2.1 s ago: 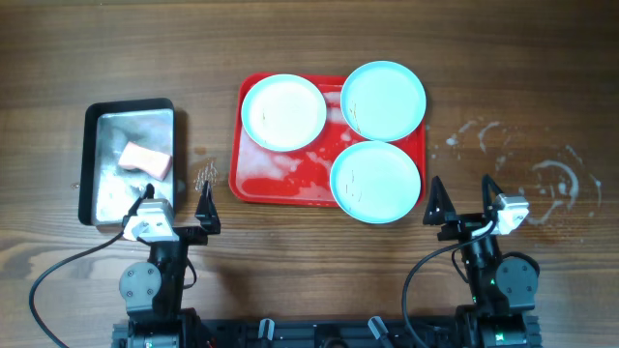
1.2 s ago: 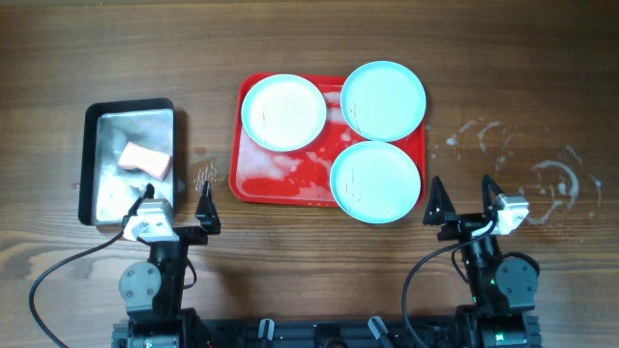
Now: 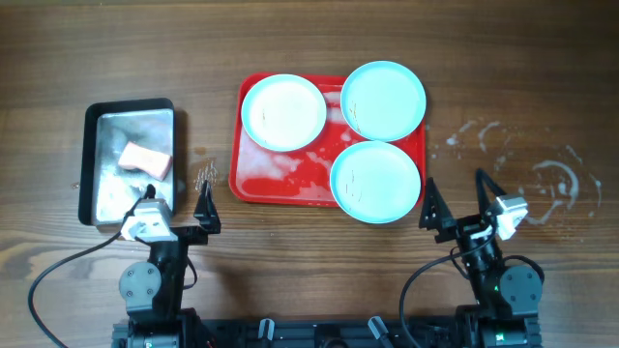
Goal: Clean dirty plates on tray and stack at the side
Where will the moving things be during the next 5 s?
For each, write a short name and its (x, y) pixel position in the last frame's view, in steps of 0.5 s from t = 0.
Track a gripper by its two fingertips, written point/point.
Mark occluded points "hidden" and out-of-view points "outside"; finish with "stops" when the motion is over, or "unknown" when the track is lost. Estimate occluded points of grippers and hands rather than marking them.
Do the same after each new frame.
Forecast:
pink sponge: (145, 160) (145, 160) hidden (145, 160) (145, 160) (145, 160) (145, 160) (147, 156) (160, 140) (187, 123) (205, 115)
robot's left gripper: (153, 186)/(203, 183) (136, 181)/(190, 175) (125, 148)/(180, 133) (148, 127)/(196, 110) (132, 161)/(160, 127) (131, 159)/(145, 134) (141, 173)/(154, 151) (149, 168)/(149, 168) (149, 125)/(150, 125) (180, 104)/(180, 104) (212, 91)/(212, 91)
robot's right gripper: (428, 179)/(474, 170) (420, 162)/(468, 142) (387, 110)/(431, 93) (333, 73)/(373, 68) (315, 91)/(356, 86) (314, 93)/(357, 88) (316, 93)/(359, 87) (316, 90)/(357, 86) (307, 98)/(335, 102) (315, 116)/(329, 120) (320, 125)/(321, 126)

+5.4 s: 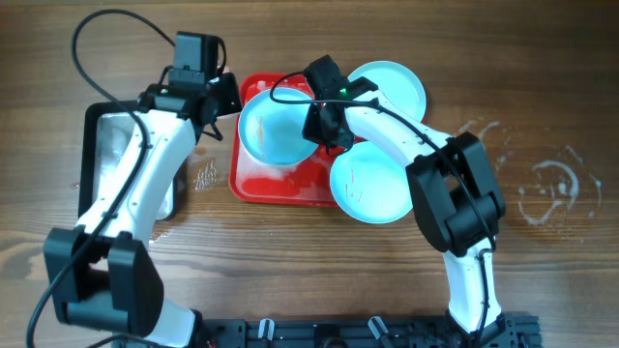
pink sponge: (219, 109) (258, 126) (259, 146) (273, 118) (271, 136) (270, 154) (265, 129) (274, 112) (274, 145) (253, 150) (248, 124)
light blue plate: (280, 127) (279, 128) (277, 132) (275, 130) (274, 133) (272, 137) (271, 133) (272, 129) (272, 137) (270, 138) (269, 130)
light blue plate: (383, 101) (383, 100) (382, 100) (379, 99) (374, 97) stops
robot's left gripper: (220, 94)/(220, 94) (267, 114)/(267, 114) (258, 149)/(258, 149) (266, 110)/(266, 110) (234, 143)/(234, 143) (277, 166)/(277, 166) (249, 130)/(249, 130) (267, 106)/(267, 106) (280, 143)/(280, 143) (257, 149)/(257, 149) (239, 119)/(239, 119)

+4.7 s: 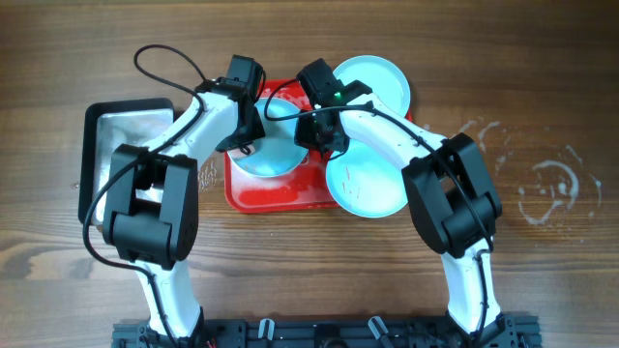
pink sponge: (242, 145) (253, 106) (290, 106) (252, 135) (238, 134) (237, 118) (228, 106) (217, 94) (213, 89) stops
light blue plate: (268, 137) (270, 124) (272, 132) (268, 139) (266, 139) (265, 135) (264, 134) (263, 134) (289, 103) (374, 75) (494, 100)
robot's left gripper: (237, 140)/(237, 140) (256, 102)/(256, 102) (294, 117)/(294, 117) (265, 144)/(265, 144) (240, 93)/(240, 93) (240, 107)/(240, 107) (214, 90)/(214, 90) (209, 76)/(210, 76) stops
robot's right gripper: (308, 144)/(309, 144) (309, 141)/(309, 141) (311, 142)/(311, 142) (308, 144)/(309, 144) (301, 137)/(306, 138) (299, 112)/(326, 118) (294, 120)/(316, 124) (300, 130)/(306, 132) (308, 132)/(308, 132) (430, 91)/(430, 92) (527, 148)/(527, 148)

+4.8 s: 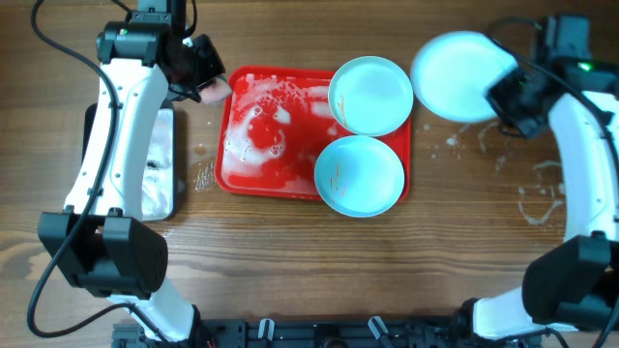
pink sponge: (213, 89) (212, 89) (212, 89) (213, 89) (214, 90) (215, 90) (215, 90) (215, 90) (215, 90) (215, 95) (231, 109)
light blue plate: (464, 76) (539, 134) (528, 148) (524, 156) stops
light blue plate: (360, 176) (360, 176) (360, 176) (360, 176) (360, 176) (360, 176) (354, 175) (340, 165) (323, 152) (288, 149) (277, 146)
robot's left gripper: (209, 77)/(209, 77) (207, 76)/(207, 76) (207, 77)/(207, 76) (210, 77)/(210, 77) (210, 77)/(210, 77) (210, 78)/(210, 78) (210, 78)/(210, 78) (210, 78)/(210, 78) (210, 78)/(210, 78) (210, 82)/(210, 82) (226, 97)/(226, 97)
robot's right gripper: (502, 113)/(502, 113) (556, 175)/(556, 175) (547, 177)/(550, 188) (493, 163)/(508, 186) (381, 143)/(409, 151) (388, 180)/(405, 185) (389, 195)/(398, 198) (384, 189)/(385, 189) (372, 160)/(372, 160) (324, 150)/(325, 150) (307, 147)/(326, 153)

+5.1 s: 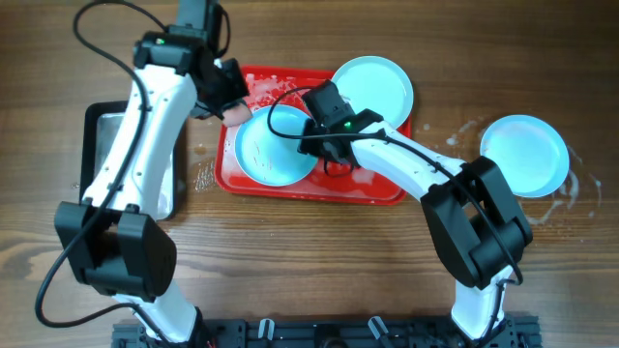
pink sponge: (235, 112) (236, 117) (236, 120) (236, 119) (257, 138) (262, 153) (266, 134) (270, 135) (275, 142) (263, 141) (272, 152)
robot's left gripper: (232, 102)/(232, 102) (230, 109)/(230, 109) (230, 111)/(230, 111) (231, 109)/(231, 109) (252, 128)/(252, 128) (263, 146)/(263, 146) (264, 120)/(265, 120) (258, 141)/(258, 141) (280, 133)/(280, 133) (248, 139)/(248, 139) (283, 152)/(283, 152)
robot's right gripper: (303, 140)/(322, 145) (311, 117)/(325, 116) (306, 129)/(315, 127) (313, 143)/(313, 143) (320, 152)/(321, 152) stops

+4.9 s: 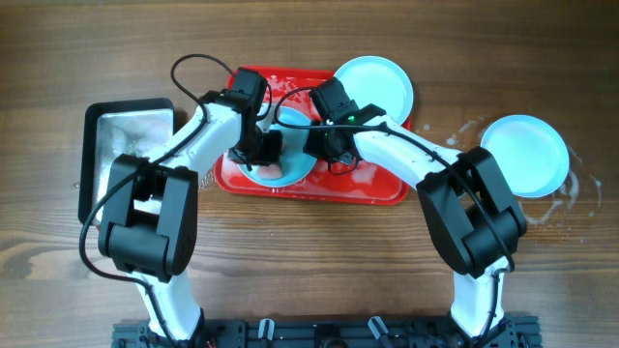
pink sponge: (268, 165) (279, 115) (263, 140) (279, 162) (270, 139) (254, 151) (248, 160) (250, 152) (250, 154) (281, 160) (273, 122)
robot's left gripper: (274, 161)/(274, 161) (277, 105)/(277, 105) (248, 146)/(248, 146) (295, 164)/(295, 164) (284, 126)/(284, 126) (240, 153)/(240, 153) (284, 154)/(284, 154) (278, 122)/(278, 122) (241, 157)/(241, 157) (296, 161)/(296, 161) (268, 120)/(268, 120)

